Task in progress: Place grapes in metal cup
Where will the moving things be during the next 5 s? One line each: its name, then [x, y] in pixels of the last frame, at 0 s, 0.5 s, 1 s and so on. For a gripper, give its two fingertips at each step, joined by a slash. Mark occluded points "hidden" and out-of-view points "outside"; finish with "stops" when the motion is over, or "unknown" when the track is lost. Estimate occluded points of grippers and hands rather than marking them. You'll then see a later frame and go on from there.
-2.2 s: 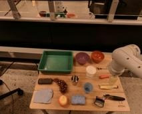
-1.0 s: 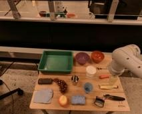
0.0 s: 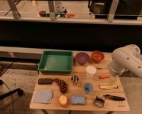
robot's right gripper: [111, 84]/[107, 67] [110, 84]/[105, 68] [96, 85]/[91, 69] [87, 86]/[81, 70] [86, 86]/[80, 71] [75, 90]/[68, 75] [68, 90]/[61, 75] [66, 88]/[60, 74] [64, 91]/[58, 77] [62, 92]/[56, 79] [62, 90]/[55, 76]

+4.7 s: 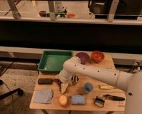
robot's right gripper: [62, 91]/[55, 78] [63, 90]/[56, 77] [64, 90]/[58, 78] [62, 87]/[60, 82] [62, 86]/[61, 83] stops

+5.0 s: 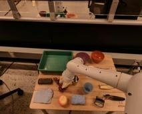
bunch of red grapes: [61, 85] [61, 85] [61, 84] [63, 83] [64, 81] [64, 78] [66, 75] [72, 73] [74, 71] [75, 72] [77, 72]
robot's right gripper: [62, 86]/[60, 83] [62, 86]/[60, 83] [62, 86]/[61, 83] [63, 83]/[61, 79] [64, 78]/[62, 74] [65, 74]/[63, 70] [66, 71]/[65, 67] [70, 69]/[69, 65] [73, 67]/[72, 63] [76, 67]/[75, 63] [77, 68]/[76, 64]

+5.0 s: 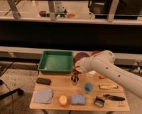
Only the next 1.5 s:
bunch of red grapes: [77, 72] [76, 73] [76, 75] [75, 76]
robot's right gripper: [77, 68]/[76, 64] [76, 69]/[75, 65] [75, 71]/[74, 67] [73, 72]/[72, 69]

